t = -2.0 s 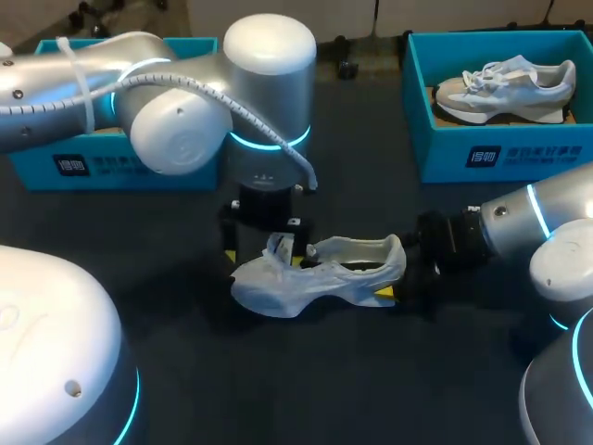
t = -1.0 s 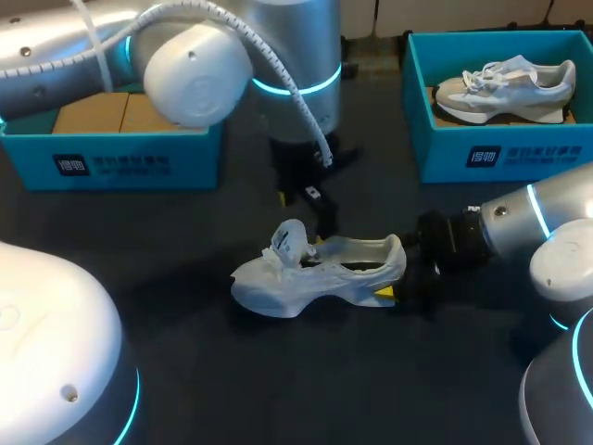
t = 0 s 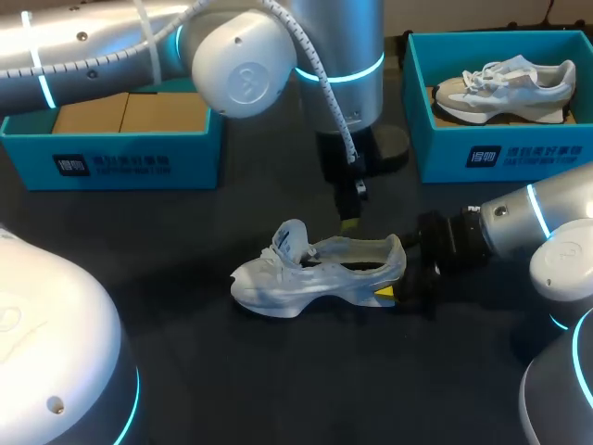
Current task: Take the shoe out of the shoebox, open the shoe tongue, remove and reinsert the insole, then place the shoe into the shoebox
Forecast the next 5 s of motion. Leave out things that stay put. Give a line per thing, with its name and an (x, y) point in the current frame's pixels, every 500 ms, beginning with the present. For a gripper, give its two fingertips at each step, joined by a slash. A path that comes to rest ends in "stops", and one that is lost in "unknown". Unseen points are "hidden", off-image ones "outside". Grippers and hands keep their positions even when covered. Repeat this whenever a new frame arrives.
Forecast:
robot's left gripper: (349, 223)/(349, 224) (349, 226)/(349, 227) (355, 236)/(355, 237) (351, 240)/(351, 240) (350, 258)/(350, 258) (352, 271)/(352, 271) (352, 272)/(351, 278) (352, 273)/(349, 287) (352, 273)/(348, 288) (348, 277)/(346, 286) (343, 275)/(343, 277)

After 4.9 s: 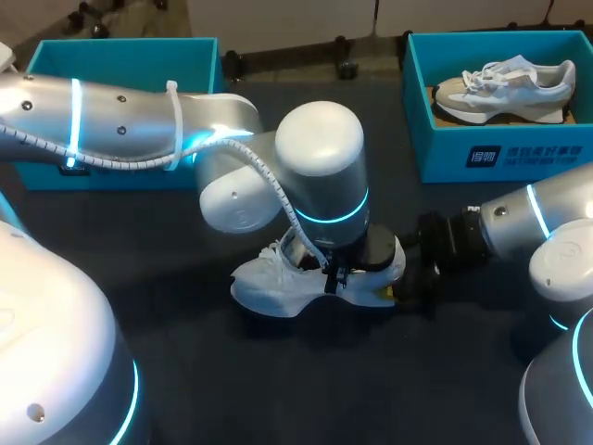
blue insole: (324, 275) (323, 270) (322, 265) (323, 258) (327, 254) (335, 255) (335, 256) (336, 257) (337, 256) (345, 248) (352, 239)
robot's left gripper: (344, 276)/(343, 278) (342, 266)/(342, 267) (336, 255)/(336, 257) (334, 247)/(334, 248) (348, 240)/(348, 241) (358, 245)/(356, 256) (361, 239)/(357, 265) (364, 241)/(364, 262) (364, 242)/(365, 260) (367, 251)/(367, 255) (376, 238)/(376, 240)

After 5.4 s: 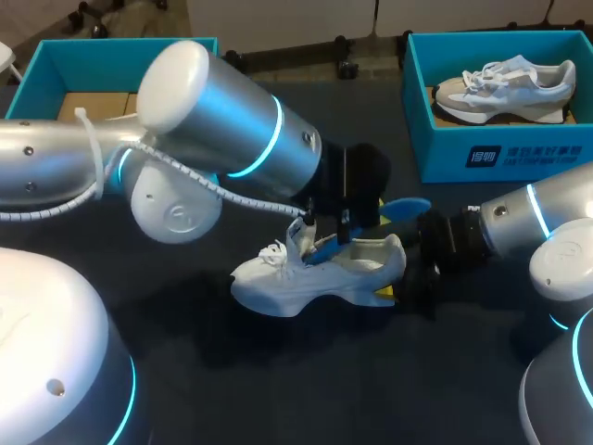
blue insole: (358, 233) (373, 218) (384, 193) (388, 178) (391, 167) (407, 143) (405, 138) (396, 140) (398, 145) (399, 145) (403, 153)
robot's left gripper: (385, 218)/(386, 221) (404, 198)/(405, 201) (415, 164)/(415, 167) (407, 162)/(407, 164) (414, 136)/(415, 138) (426, 102)/(427, 103) (424, 88)/(425, 88) (406, 82)/(407, 82) (411, 89)/(411, 88) stops

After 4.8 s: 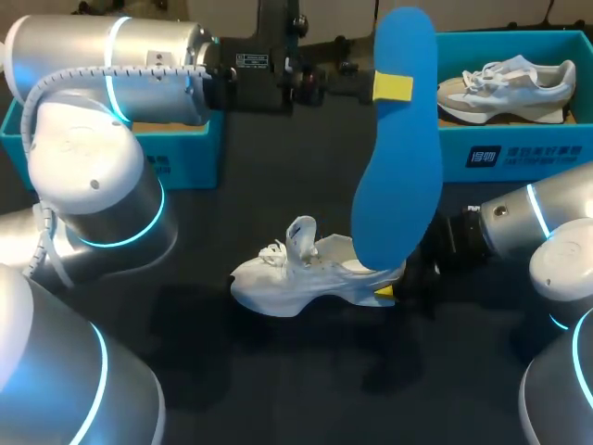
blue insole: (399, 145) (408, 165) (400, 193) stops
robot's left gripper: (411, 89)/(412, 89) (419, 103)/(419, 102) (410, 133)/(410, 131) stops
robot's right gripper: (377, 293)/(374, 261) (377, 293)/(374, 261) (377, 293)/(374, 261) (378, 297)/(374, 258) (383, 293)/(380, 253) (397, 280)/(395, 241) (397, 276)/(399, 235) (391, 271)/(399, 233) (388, 269)/(397, 231) (390, 263)/(394, 221) (384, 264)/(384, 220)

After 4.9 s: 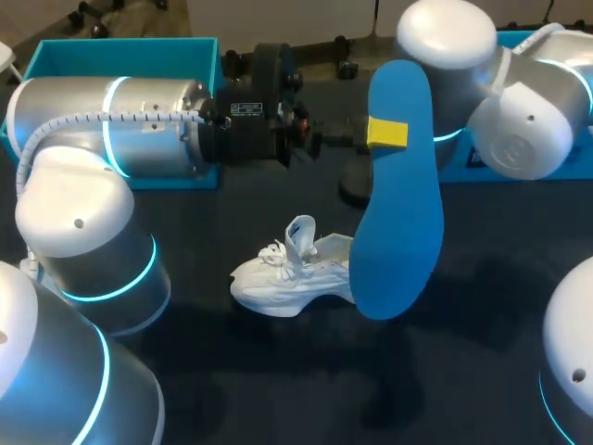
white sneaker: (318, 276) (318, 276) (318, 276) (318, 276) (318, 276) (318, 276) (317, 275) (314, 266) (313, 256) (322, 257) (337, 251)
robot's right gripper: (385, 261)/(386, 218) (383, 267)/(382, 224) (382, 267)/(381, 224) (376, 259)/(372, 217) (356, 256)/(352, 216) (345, 264)/(341, 229) (344, 256)/(343, 248) (345, 252)/(346, 251) (340, 256)/(341, 255) (349, 261)/(350, 260) (363, 263)/(364, 263)

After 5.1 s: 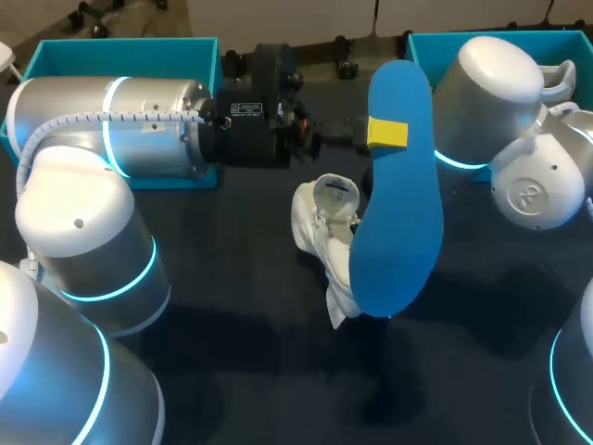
white sneaker: (341, 249) (347, 253) (343, 260) (341, 266) (340, 269) stops
robot's right gripper: (365, 263)/(367, 262) (368, 268)/(369, 268) (361, 276)/(363, 276) (358, 285)/(360, 285) (342, 281)/(372, 283) (339, 272)/(384, 276) (344, 270)/(389, 276) (364, 244)/(403, 262) (404, 207)/(430, 234) (432, 196)/(445, 229) (440, 164)/(445, 199)

